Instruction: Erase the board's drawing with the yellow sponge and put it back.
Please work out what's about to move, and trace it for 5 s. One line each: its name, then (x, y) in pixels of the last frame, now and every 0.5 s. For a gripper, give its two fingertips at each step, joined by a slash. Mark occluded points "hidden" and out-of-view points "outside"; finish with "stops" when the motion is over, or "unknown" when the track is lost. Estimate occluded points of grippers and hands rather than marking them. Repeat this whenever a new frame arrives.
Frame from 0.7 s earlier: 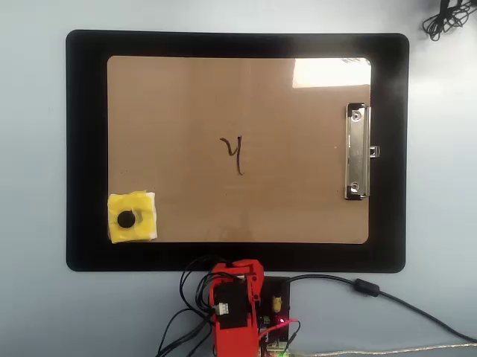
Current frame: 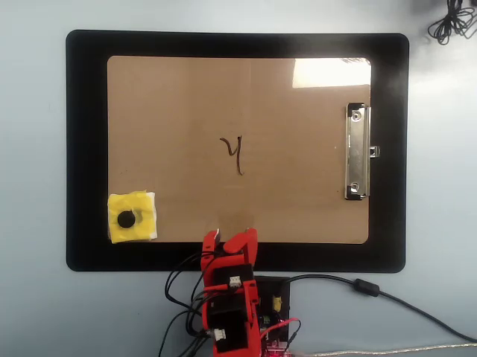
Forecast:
yellow sponge with black knob: (132, 216) (132, 216) (132, 216) (135, 215) (153, 209) (173, 203) (198, 195) (223, 187) (235, 179) (226, 154) (227, 157)
red robot gripper: (217, 231)/(251, 229) (180, 227)/(211, 217) (143, 223)/(171, 205) (118, 217)/(143, 194) (135, 208)/(159, 191) (156, 197)/(179, 186) (184, 187)/(206, 180) (212, 177)/(233, 174) (226, 165)/(245, 165) (218, 137)/(233, 136) (219, 139)/(233, 139)

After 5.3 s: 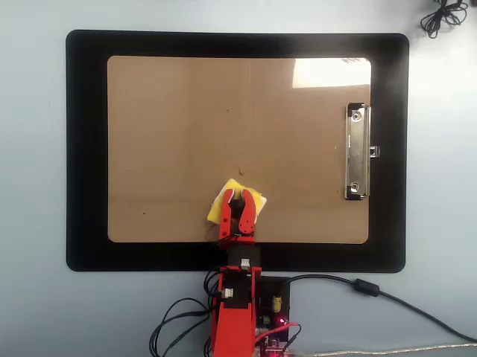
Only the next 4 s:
yellow sponge with black knob: (237, 206) (240, 204) (214, 191) (157, 190) (127, 207) stops
red robot gripper: (230, 189)/(244, 190) (235, 187)/(249, 188) (204, 174)/(218, 173) (136, 175)/(152, 168) (104, 200)/(124, 188) (152, 224)/(183, 212) (219, 261)/(231, 262) (220, 260)/(234, 262) (222, 260)/(236, 262)

